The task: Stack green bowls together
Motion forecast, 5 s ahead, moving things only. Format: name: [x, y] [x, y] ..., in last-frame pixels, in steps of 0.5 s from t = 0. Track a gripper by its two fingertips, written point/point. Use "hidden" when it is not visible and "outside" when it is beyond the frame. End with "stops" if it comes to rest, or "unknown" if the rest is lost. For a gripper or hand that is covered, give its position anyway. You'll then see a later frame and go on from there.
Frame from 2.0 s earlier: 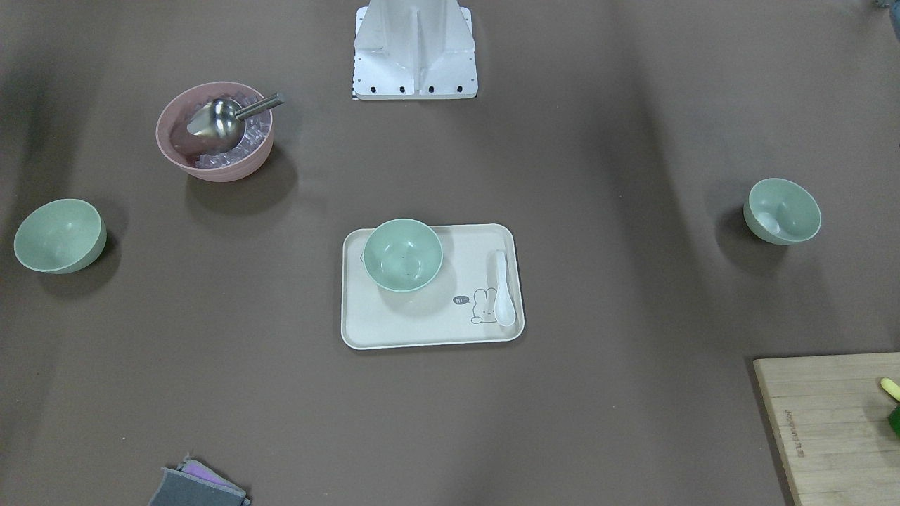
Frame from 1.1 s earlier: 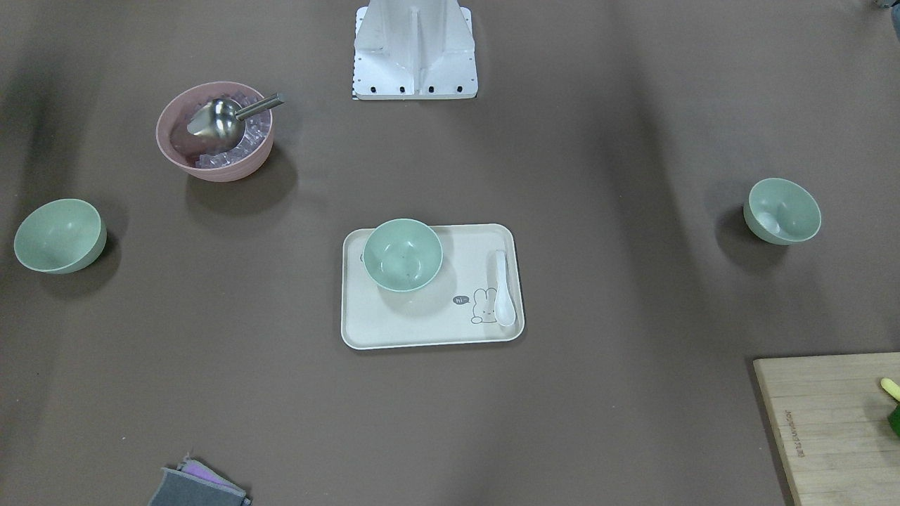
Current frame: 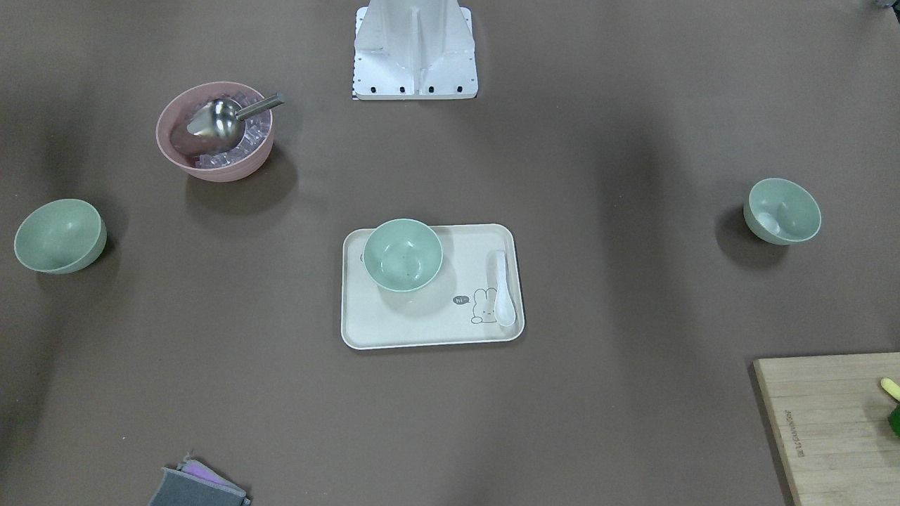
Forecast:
green bowl: [782, 211] [782, 211] [782, 211] [782, 211] [782, 211] [781, 211] [773, 210] [732, 225] [691, 240] [585, 246] [459, 251]
robot's left gripper: outside outside/[895, 240] outside/[852, 227] [865, 210]/[827, 203] [835, 221]/[807, 215] [817, 220]/[799, 215] [806, 218]/[804, 218] [800, 224]/[798, 223] [740, 245]/[738, 245] [598, 270]/[596, 270] [491, 257]/[488, 257]

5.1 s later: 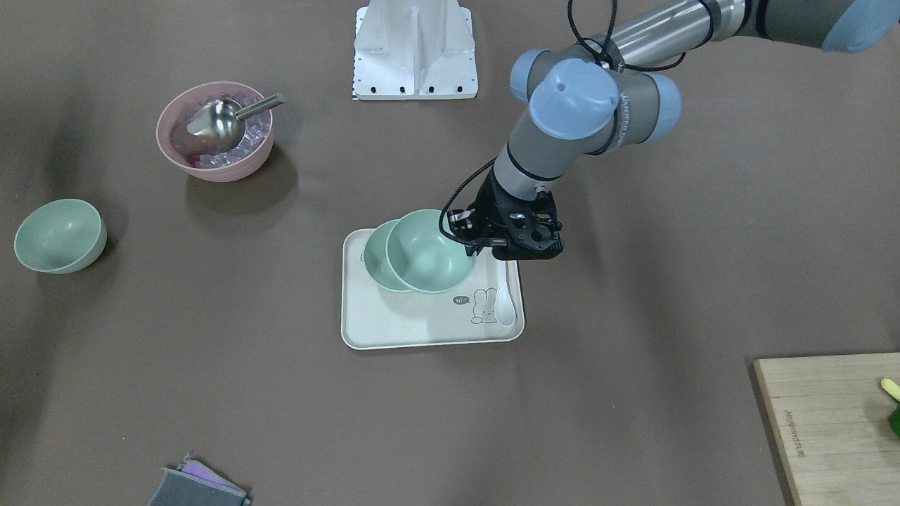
green bowl: [430, 252] [411, 245] [403, 243] stops
robot's left gripper: [474, 251]/[471, 251] [443, 238]/[440, 238] [443, 242]/[441, 242] [443, 243]/[440, 243] [444, 245]/[441, 246] [443, 247]/[441, 247] [441, 246]/[439, 247] [441, 246]/[438, 246] [454, 232]/[408, 232] [552, 215]/[498, 210] [749, 227]/[688, 216]

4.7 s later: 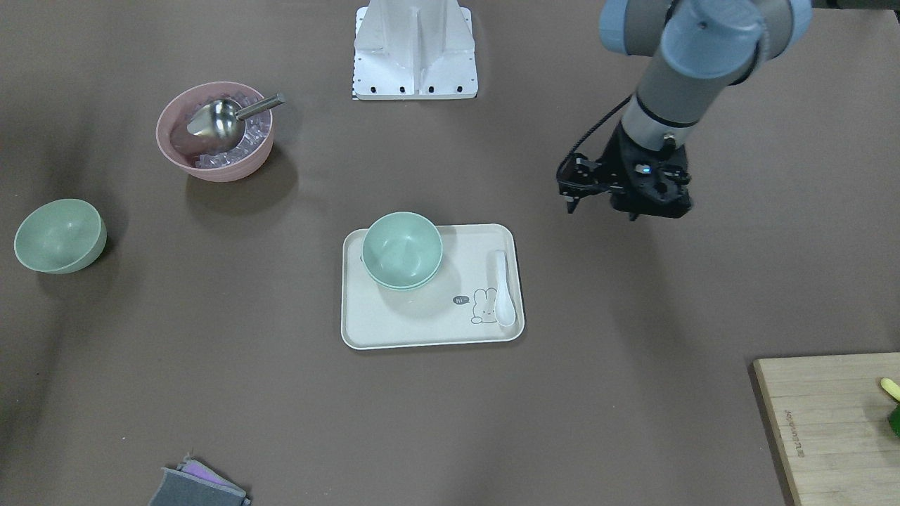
green bowl: [60, 236] [60, 236] [60, 236] [60, 236] [60, 236] [61, 238] [62, 240] [77, 257] [146, 257] [248, 244] [349, 231]
robot's left gripper: [625, 217]/[569, 209] [813, 228]/[747, 216] [887, 220]/[816, 208] [893, 218]/[822, 206] [894, 217]/[823, 205] [894, 217]/[823, 206] [895, 217]/[824, 205] outside/[878, 203] outside outside outside
robot's right gripper: outside outside [24, 247]/outside [40, 248]/[5, 252] [35, 244]/[18, 247] [28, 241]/[20, 242] [25, 243]/[22, 243] [27, 261]/[23, 261] [104, 261]/[101, 261] [241, 232]/[238, 232] [324, 217]/[322, 216]

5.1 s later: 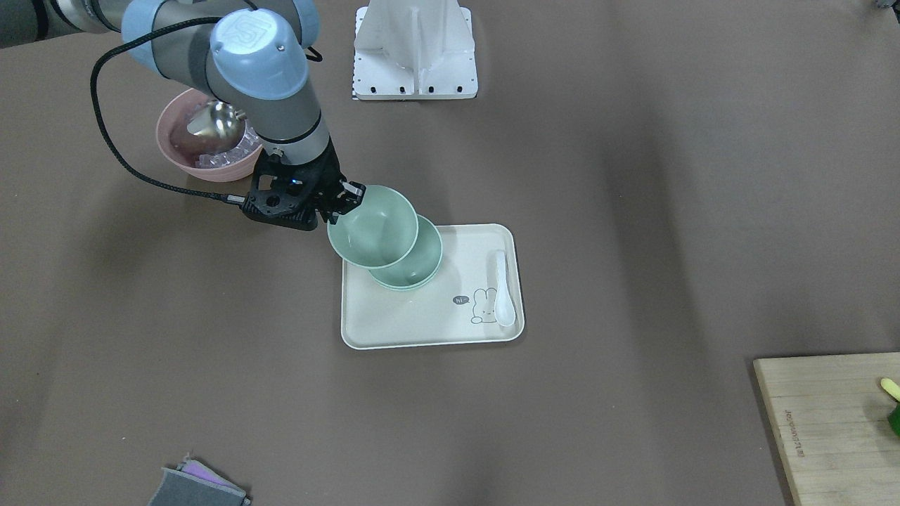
green bowl: [373, 228] [386, 234] [399, 240] [402, 242] stops
robot's right gripper: [334, 218]/[331, 217] [361, 228]/[359, 228] [366, 231]/[364, 231] [363, 233]/[361, 233] [364, 234]/[362, 233] [366, 235]/[364, 235] [367, 237]/[365, 237] [377, 243]/[357, 240] [367, 256]/[315, 252] [259, 278]/[197, 279] [42, 282]/outside

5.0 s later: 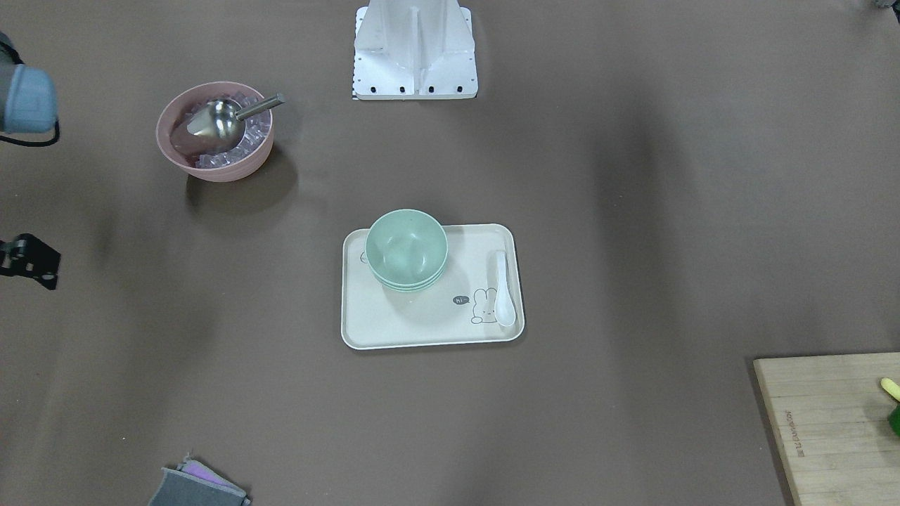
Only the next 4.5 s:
robot's right gripper: [55, 284]/outside outside outside outside outside outside outside outside stops

